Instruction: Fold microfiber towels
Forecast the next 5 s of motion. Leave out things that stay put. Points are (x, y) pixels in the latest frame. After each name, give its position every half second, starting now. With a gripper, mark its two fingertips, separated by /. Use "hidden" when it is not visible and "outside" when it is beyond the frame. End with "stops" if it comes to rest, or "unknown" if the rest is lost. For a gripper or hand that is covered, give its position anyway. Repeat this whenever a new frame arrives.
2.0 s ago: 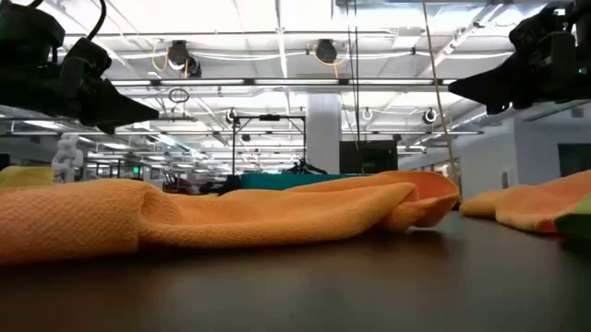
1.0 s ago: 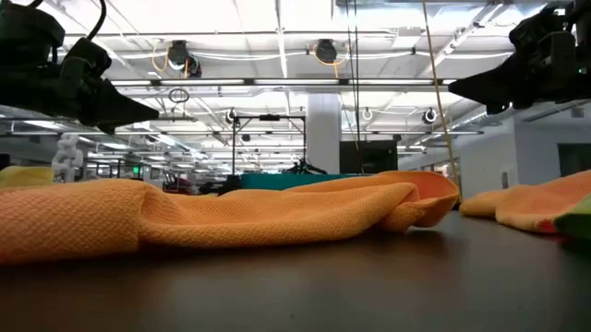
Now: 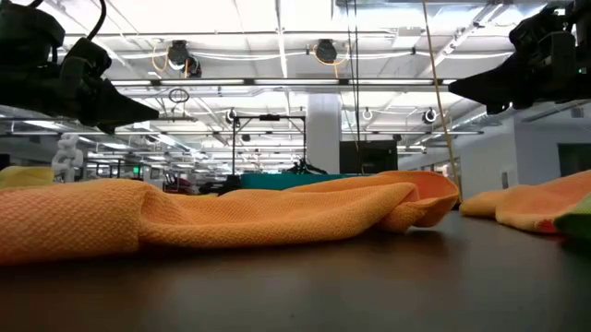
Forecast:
left gripper: (159, 115)/(157, 113) (159, 115)/(157, 113) (159, 115)/(157, 113) (159, 115)/(157, 113) (159, 115)/(157, 113) (159, 115)/(157, 113) (166, 93)/(164, 92) (177, 57)/(175, 58) (189, 20)/(187, 23) outside outside

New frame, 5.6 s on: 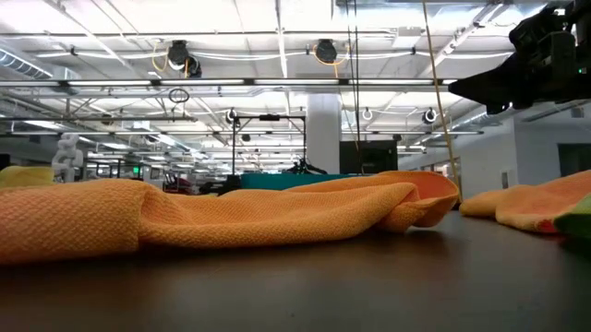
orange microfiber towel: (222, 214) (222, 214) (222, 214) (222, 214) (222, 214) (222, 214) (222, 214) (222, 209) (214, 186) (230, 141) (225, 140)
left gripper: outside outside outside (132, 136)/(155, 139) (122, 162)/(159, 160) (104, 196)/(160, 186) (98, 193)/(151, 181) (165, 168)/(174, 161) (191, 75)/(194, 69) (211, 11)/(215, 10) (214, 0)/(220, 0)
right gripper: (449, 88)/(451, 89) (449, 85)/(451, 87) (449, 83)/(451, 85) (449, 83)/(451, 85) (449, 83)/(451, 85) (449, 83)/(451, 85) (449, 83)/(451, 85) (449, 83)/(451, 85) (449, 83)/(451, 85) (449, 83)/(451, 85) (449, 68)/(451, 71)

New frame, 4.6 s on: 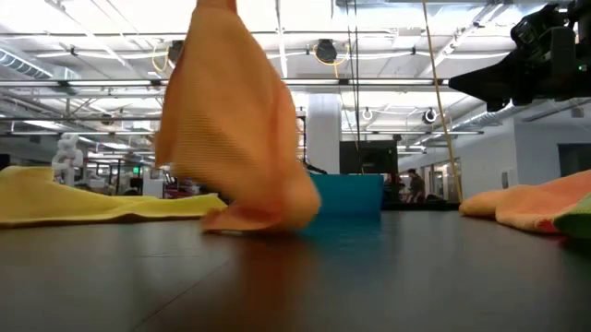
orange microfiber towel: (235, 131) (222, 143) (222, 148) (231, 150) (239, 152) (247, 156) (250, 158) (250, 154) (252, 147) (251, 142) (258, 115)
left gripper: (214, 0)/(220, 0) (214, 0)/(220, 0) (219, 3)/(224, 2) (227, 9)/(231, 6) (235, 14)/(237, 10) (245, 26)/(247, 21) (251, 32)/(253, 26) (252, 22)/(254, 16) (250, 7)/(252, 4) (246, 0)/(249, 0) outside
right gripper: (449, 83)/(451, 85) (449, 65)/(451, 67) (444, 60)/(446, 63) (434, 65)/(436, 68) (424, 70)/(426, 73) (397, 76)/(399, 79) (359, 90)/(361, 92) (331, 140)/(333, 139) (305, 184)/(312, 177) (295, 195)/(301, 190) (329, 131)/(331, 129)

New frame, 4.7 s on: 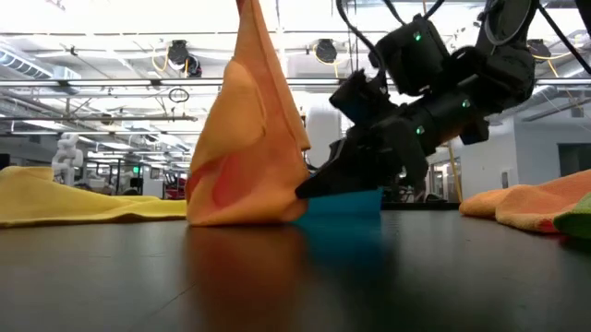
orange microfiber towel: (249, 141) (264, 97) (272, 125) (270, 130) (248, 174) (239, 181) (238, 184) (246, 175) (270, 135) (271, 105) (253, 121)
left gripper: (244, 0)/(248, 0) outside (185, 0)/(188, 0) (152, 11)/(155, 6) (144, 78)/(146, 73) (133, 91)/(136, 86) (130, 93)/(132, 88) (138, 84)/(141, 79) (164, 51)/(167, 46) outside (109, 1)/(114, 0)
right gripper: (296, 193)/(299, 191) (350, 90)/(353, 88) (387, 30)/(390, 33) (421, 81)/(420, 77) (413, 179)/(408, 172) (422, 184)/(413, 171) (425, 192)/(420, 184) (416, 150)/(413, 146) (403, 46)/(401, 42) outside (411, 0)/(414, 0)

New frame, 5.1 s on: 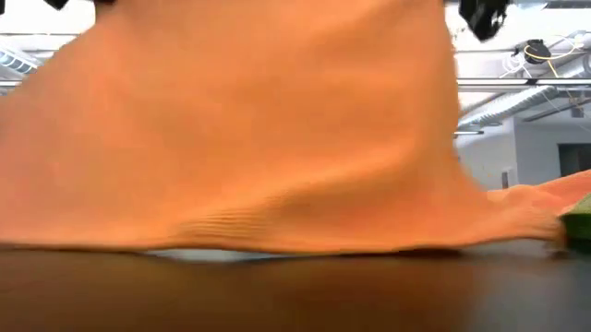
orange microfiber towel: (249, 125) (269, 159) (283, 170) (290, 177) (286, 186) (282, 200) (281, 209) (281, 217) stops
left gripper: (109, 1)/(114, 0) (146, 70)/(150, 67) (164, 104)/(168, 101) (152, 133)/(157, 130) (130, 147)/(135, 143) (112, 165)/(120, 161) (109, 162)/(121, 157) (106, 166)/(121, 159) (103, 194)/(115, 186) (109, 195)/(119, 188) (128, 173)/(138, 166)
right gripper: (411, 0)/(414, 0) (417, 106)/(414, 103) (414, 125)/(412, 121) (419, 121)/(416, 117) (437, 150)/(433, 146) (437, 173)/(433, 168) (430, 174)/(426, 169) (430, 179)/(425, 175) (461, 204)/(452, 202) (481, 195)/(473, 191) (465, 158)/(460, 155)

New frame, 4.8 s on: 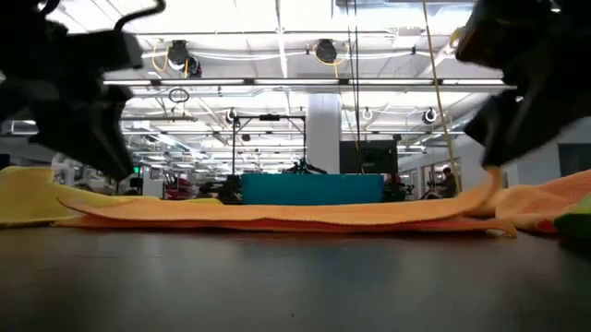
left gripper: (121, 180)/(131, 173) (140, 160)/(150, 153) (133, 174)/(145, 167) (130, 176)/(142, 170) (102, 186)/(119, 181) (85, 198)/(114, 187) (69, 210)/(113, 193) (63, 220)/(110, 199) (79, 224)/(105, 209) (99, 225)/(104, 216) (153, 172)/(158, 166)
right gripper: (490, 167)/(484, 164) (422, 145)/(419, 141) (457, 204)/(451, 200) (438, 210)/(431, 207) (406, 138)/(408, 127) (392, 119)/(396, 106) (381, 109)/(386, 95) (373, 100)/(380, 86) (374, 95)/(383, 81) (372, 87)/(384, 73) (315, 86)/(322, 76)

